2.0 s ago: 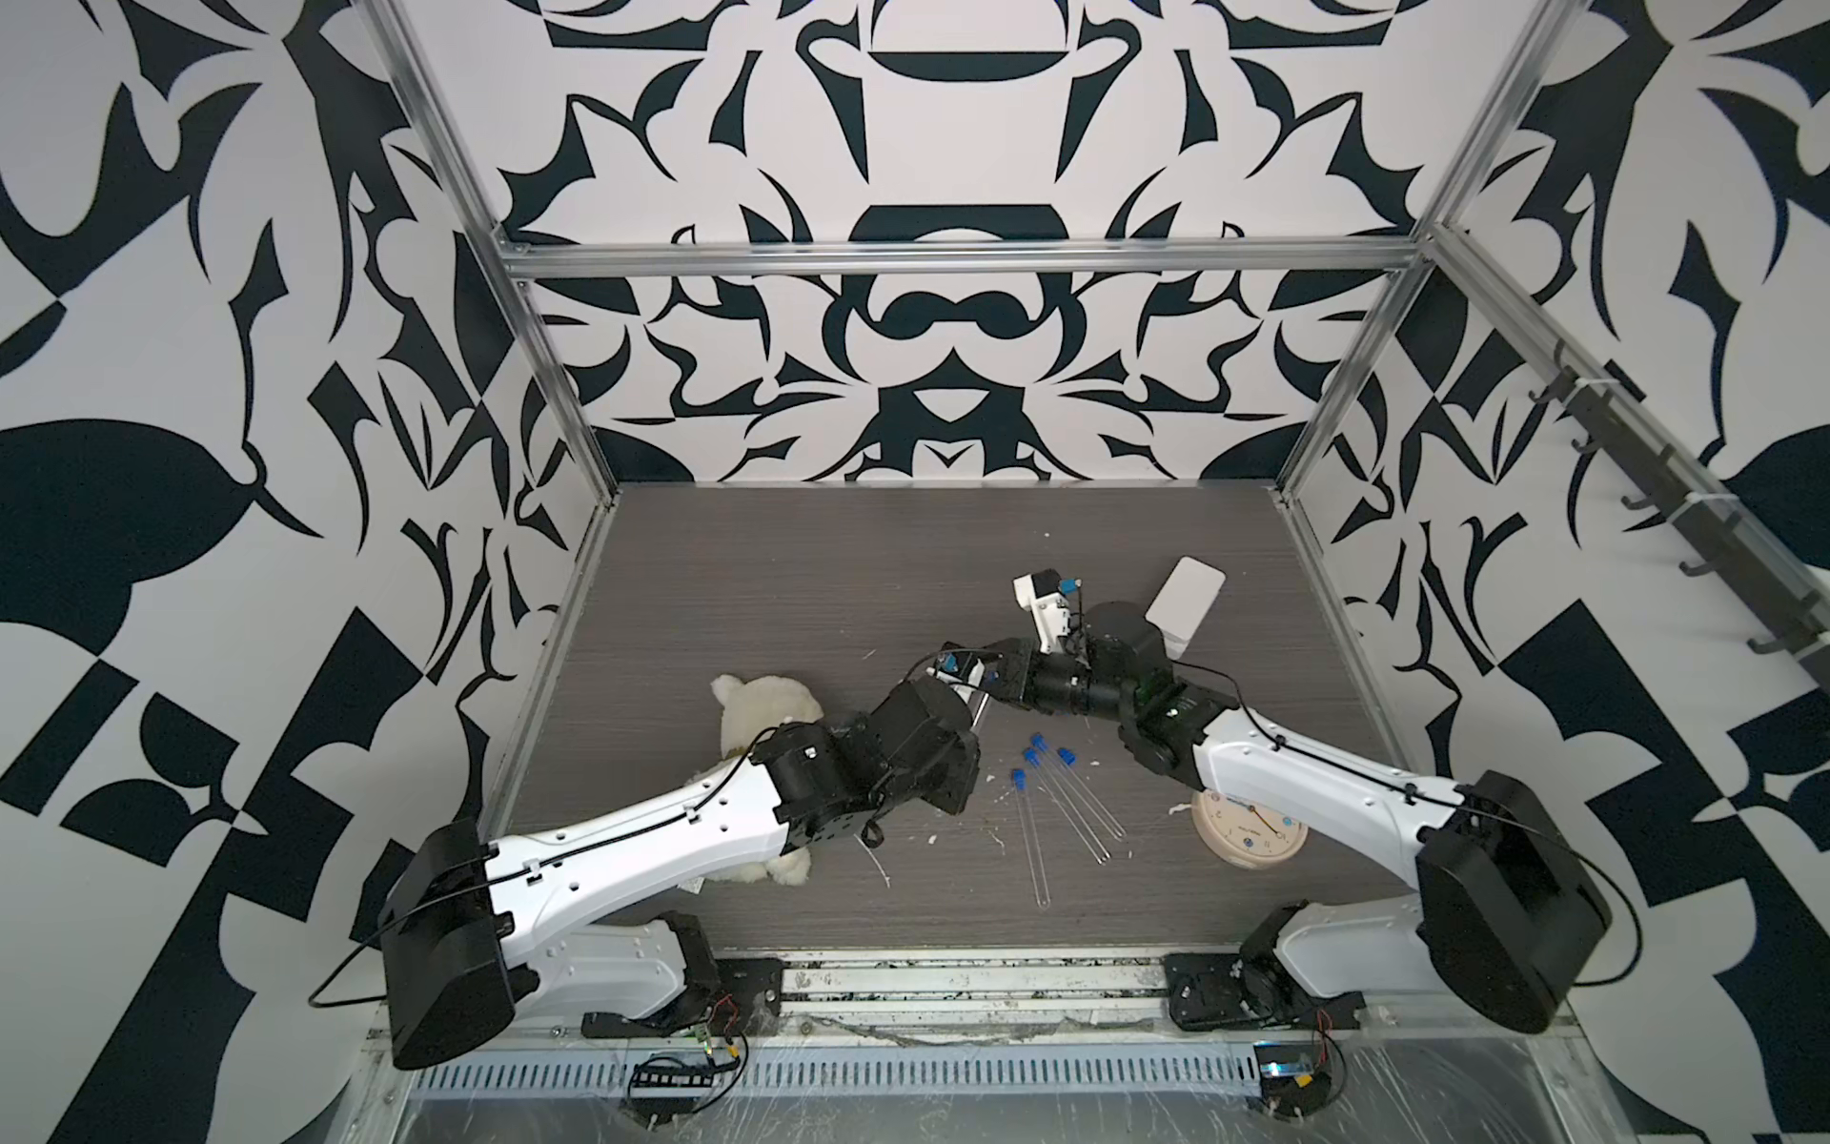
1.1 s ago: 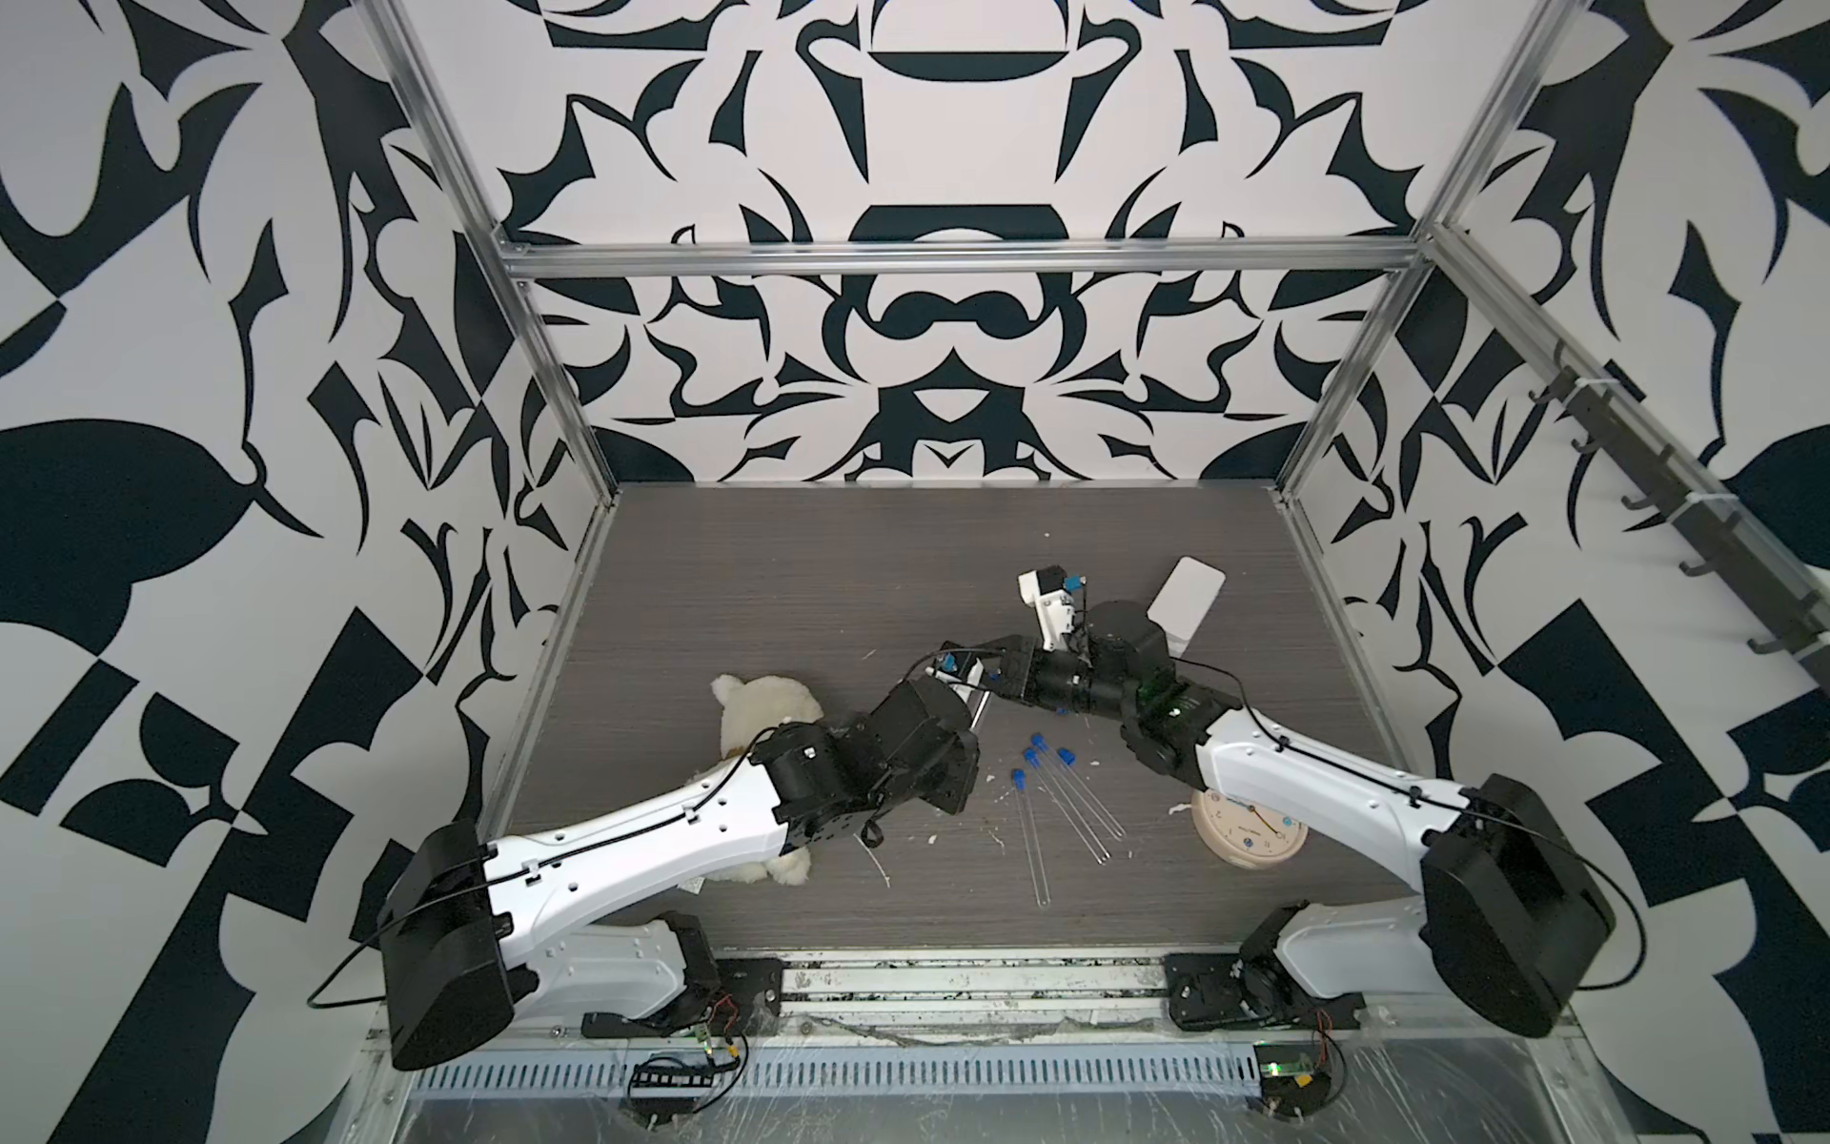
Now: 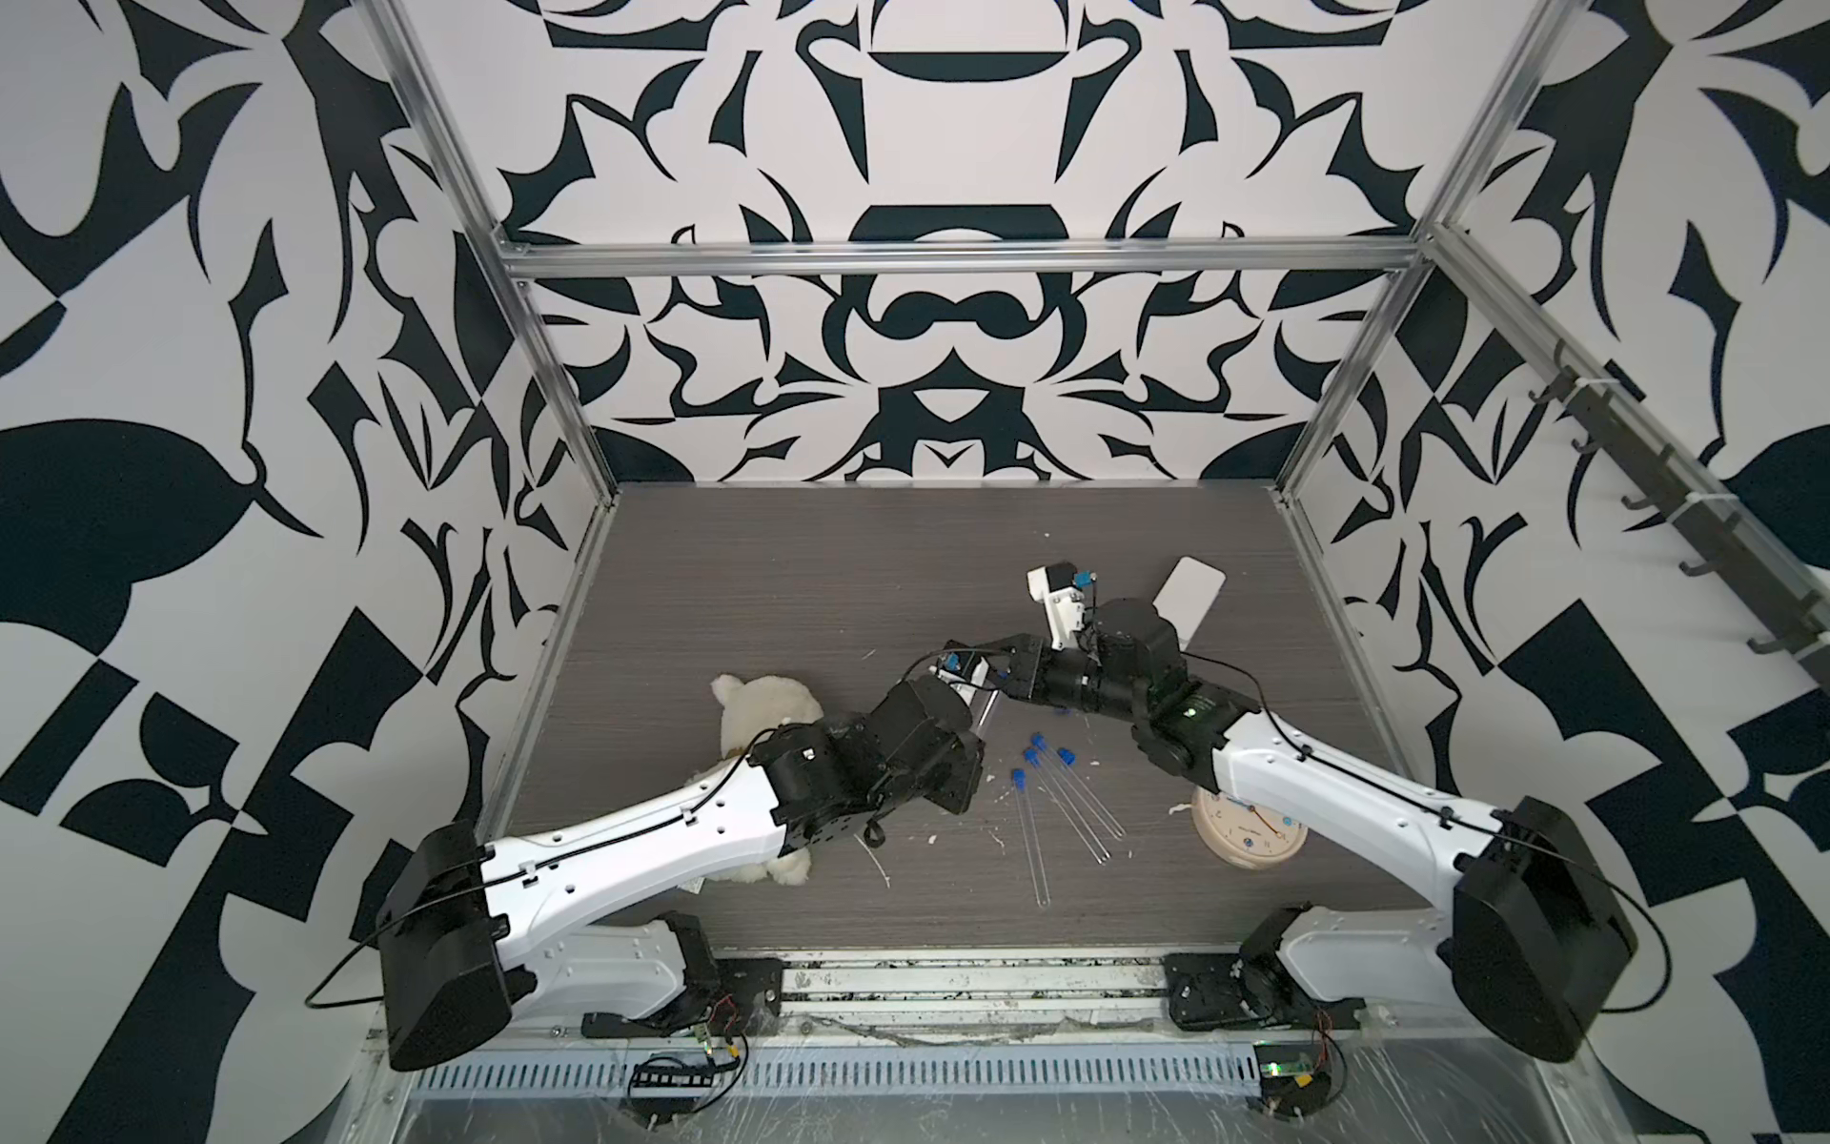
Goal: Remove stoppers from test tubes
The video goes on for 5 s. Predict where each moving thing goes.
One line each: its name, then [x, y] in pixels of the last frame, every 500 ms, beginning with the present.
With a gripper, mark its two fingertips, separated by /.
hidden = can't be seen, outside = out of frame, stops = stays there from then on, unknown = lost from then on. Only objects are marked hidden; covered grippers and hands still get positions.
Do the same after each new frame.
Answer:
clear test tube: [972, 735] [976, 734] [980, 731] [984, 729] [987, 729] [978, 733] hidden hidden [918, 772] stops
left gripper: [964, 735]/[981, 741] [967, 734]/[985, 740] [970, 731]/[987, 737] [973, 729]/[991, 735] [978, 729]/[995, 735] [969, 734]/[986, 739] [940, 748]/[957, 753] [923, 757]/[940, 760] stops
right gripper: [969, 652]/[969, 666] [973, 647]/[973, 661] [977, 642]/[977, 655] [982, 638]/[982, 649] [987, 639]/[987, 651] [999, 625]/[999, 636] [1034, 610]/[1035, 622] [1056, 631]/[1059, 642] [1064, 668]/[1069, 677] stops

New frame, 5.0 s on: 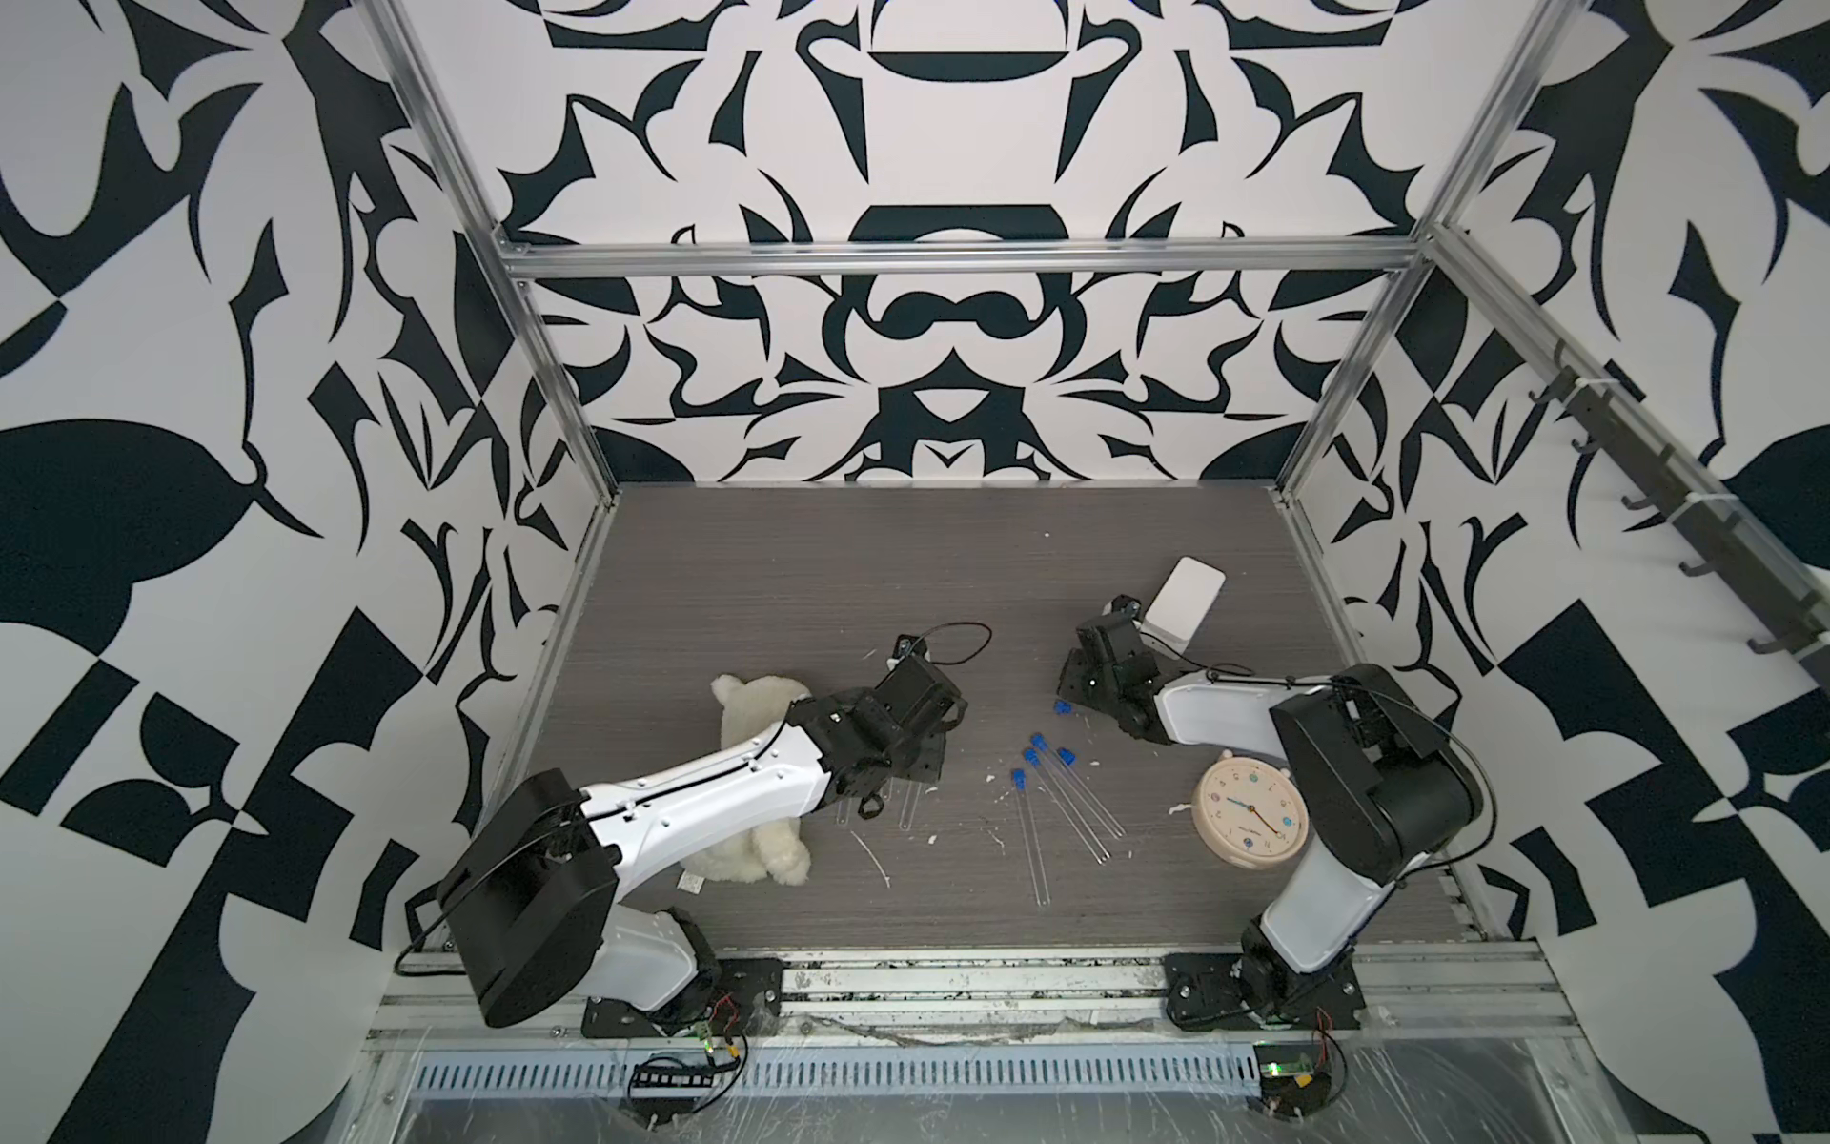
left gripper: [909, 761]/[941, 766] [941, 764]/[969, 772] [1047, 804]/[1078, 809] [1059, 824]/[1087, 824] [1026, 842]/[1046, 842] [997, 841]/[1014, 841] [963, 852]/[980, 852] [960, 851]/[977, 851] [958, 850]/[975, 850] [964, 828]/[981, 828] [973, 798]/[990, 800]
right gripper: [1061, 675]/[1072, 689] [1072, 664]/[1084, 681] [1161, 603]/[1167, 638] [1186, 629]/[1189, 663] [1176, 645]/[1179, 680] [1162, 646]/[1167, 678] [1142, 652]/[1151, 683] [1140, 652]/[1148, 684] [1138, 652]/[1147, 684] [1101, 652]/[1108, 680] [1050, 652]/[1056, 675]

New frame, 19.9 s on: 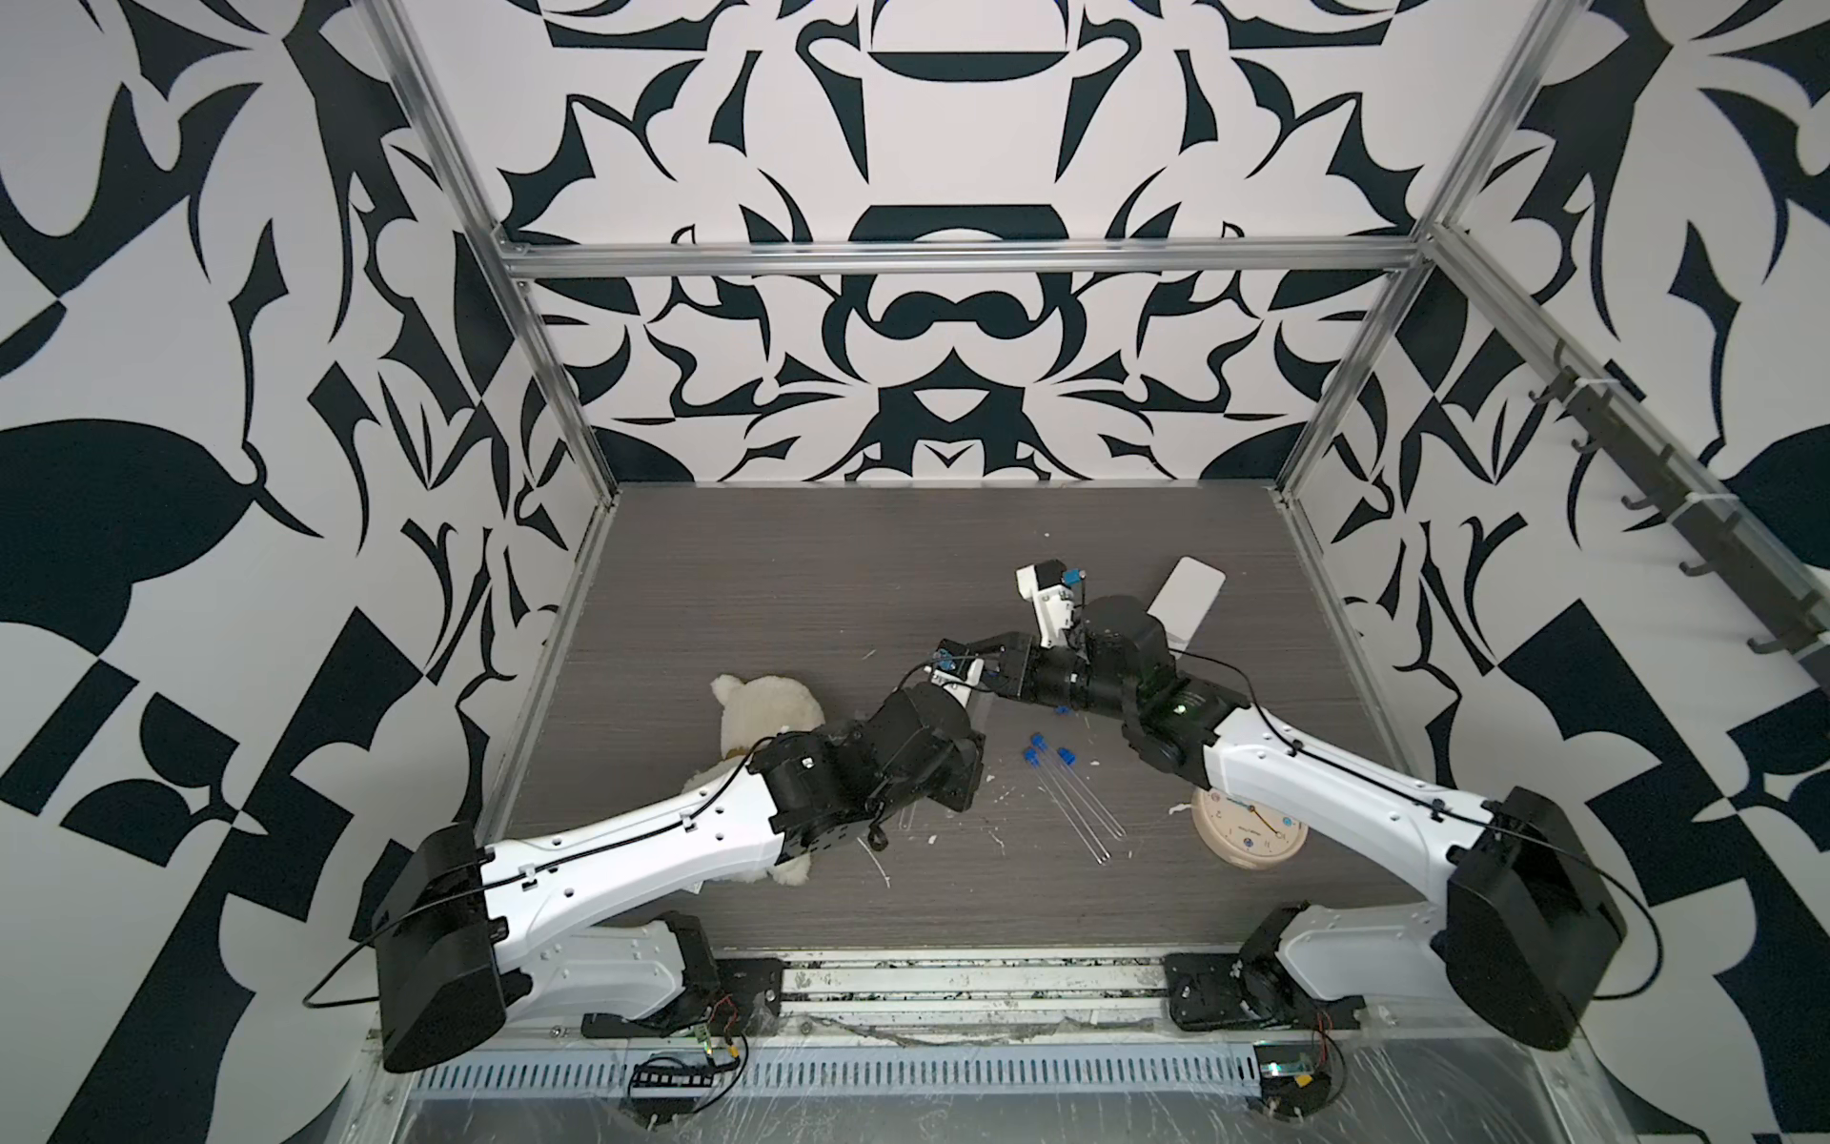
clear test tube: [969, 738] [972, 739] [975, 741] [962, 747] hidden [941, 804] stops
blue stopper: [989, 675] hidden hidden hidden hidden hidden hidden hidden [1004, 712] [1004, 712] hidden
left gripper: [961, 738]/[978, 744] [964, 739]/[981, 745] [966, 741]/[984, 746] [954, 749]/[971, 755] [956, 769]/[973, 775] [940, 795]/[957, 799] [930, 808]/[948, 811] [925, 805]/[951, 810] [916, 785]/[947, 791] [961, 774]/[992, 782] [1089, 789]/[1121, 795]
right gripper: [961, 649]/[961, 664] [962, 648]/[962, 661] [964, 646]/[964, 658] [971, 630]/[971, 641] [1006, 623]/[1008, 635] [1027, 646]/[1030, 657] [1016, 670]/[1021, 682] [1001, 693]/[1009, 702] [993, 690]/[1009, 701] [1025, 619]/[1033, 649] [1164, 632]/[1170, 669]

